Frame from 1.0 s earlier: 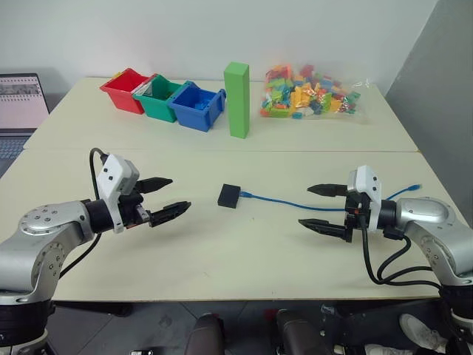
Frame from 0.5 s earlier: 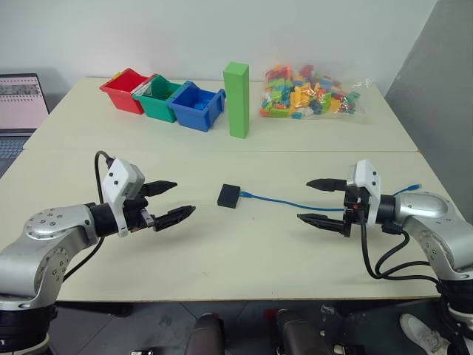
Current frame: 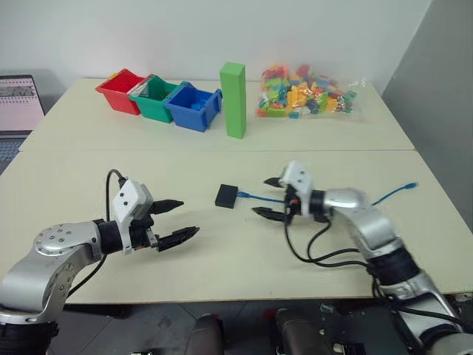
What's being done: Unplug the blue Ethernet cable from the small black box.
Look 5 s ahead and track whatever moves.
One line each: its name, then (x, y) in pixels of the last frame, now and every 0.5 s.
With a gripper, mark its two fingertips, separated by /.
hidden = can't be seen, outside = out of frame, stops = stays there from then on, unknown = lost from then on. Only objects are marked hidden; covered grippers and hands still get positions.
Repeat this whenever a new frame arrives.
small black box: (229, 196) (229, 196) (227, 196) (231, 194) (229, 199) (227, 198) (226, 196) (225, 203) (223, 211) stops
left gripper: (184, 203)/(200, 228) (183, 214)/(196, 240) (180, 210)/(195, 235) (208, 199)/(219, 214) (226, 196)/(232, 206) (227, 196)/(230, 203) (228, 195)/(229, 200) (227, 201)/(228, 206) (225, 209)/(225, 214) stops
right gripper: (263, 182)/(251, 209) (248, 188)/(239, 208) (243, 193)/(241, 197) (248, 187)/(247, 192) (245, 186)/(246, 194) (243, 182)/(244, 195) (241, 178)/(243, 196) (243, 182)/(243, 203) (243, 195)/(239, 209) (240, 195)/(236, 209) (237, 199)/(236, 208)

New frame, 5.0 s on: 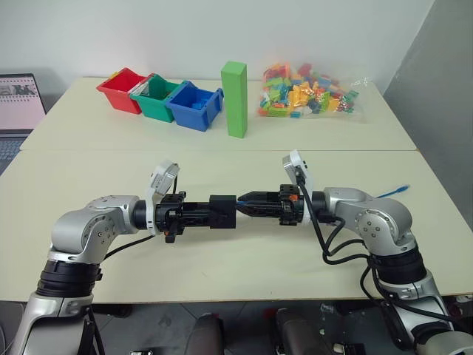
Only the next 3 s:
small black box: (222, 212) (223, 213) (218, 208) (215, 207) (204, 197) (186, 184) (168, 171)
blue Ethernet cable: (324, 208) (324, 209) (332, 215) (351, 210) (355, 208) stops
left gripper: (225, 210)/(225, 215) (225, 211)/(225, 216) (221, 207)/(221, 213) (218, 205)/(219, 210) (203, 197)/(208, 203) (178, 187)/(192, 192) (153, 177)/(175, 182)
right gripper: (237, 199)/(236, 208) (237, 202)/(236, 207) (257, 206)/(256, 209) (300, 173)/(298, 176) (301, 164)/(290, 175) (280, 169)/(268, 188) (259, 173)/(245, 201)

